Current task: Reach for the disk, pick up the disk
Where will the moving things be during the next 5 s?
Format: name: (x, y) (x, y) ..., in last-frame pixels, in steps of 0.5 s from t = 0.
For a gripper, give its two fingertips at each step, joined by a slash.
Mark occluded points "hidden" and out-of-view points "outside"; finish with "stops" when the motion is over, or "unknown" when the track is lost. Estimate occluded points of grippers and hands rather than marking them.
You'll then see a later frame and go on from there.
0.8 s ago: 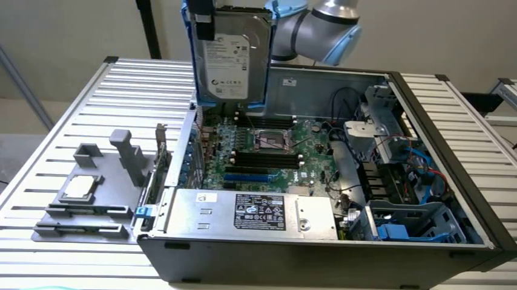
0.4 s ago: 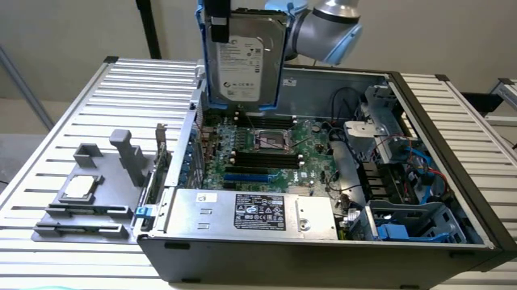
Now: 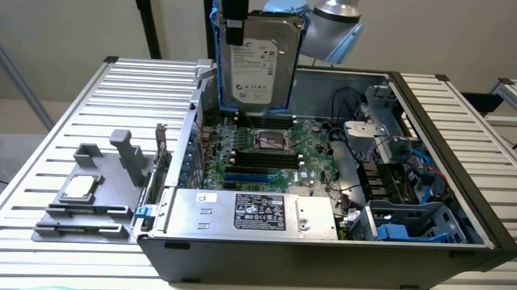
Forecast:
hard drive in blue caddy: (258, 63) (274, 66) (290, 70) (305, 75) (321, 80) (337, 86) (354, 92) (370, 97) (387, 101) (403, 106) (420, 110)
black robot gripper: (234, 44)/(234, 37) (251, 48)/(251, 41) (268, 52)/(268, 45) (284, 58)/(282, 50) (299, 64)/(298, 55) (316, 69)/(314, 61) (335, 76)/(332, 68) (353, 80)/(349, 72) (370, 84)/(366, 75) (388, 87)/(383, 79) (406, 90)/(400, 82)

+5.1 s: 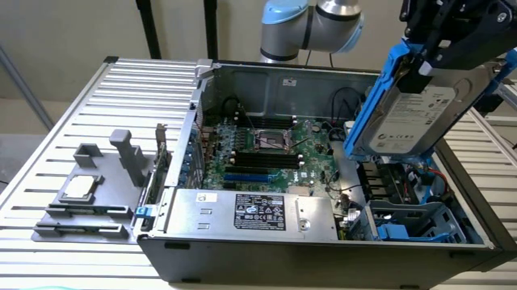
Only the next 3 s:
hard drive in blue caddy: (423, 111) (432, 121) (440, 130) (448, 140) (455, 148) (457, 153) (460, 157)
black robot gripper: (410, 91)/(404, 83) (424, 103)/(418, 94) (439, 114)/(433, 106) (454, 126)/(447, 117) (466, 136)/(459, 128) (467, 142)/(461, 133) (469, 147)/(462, 139)

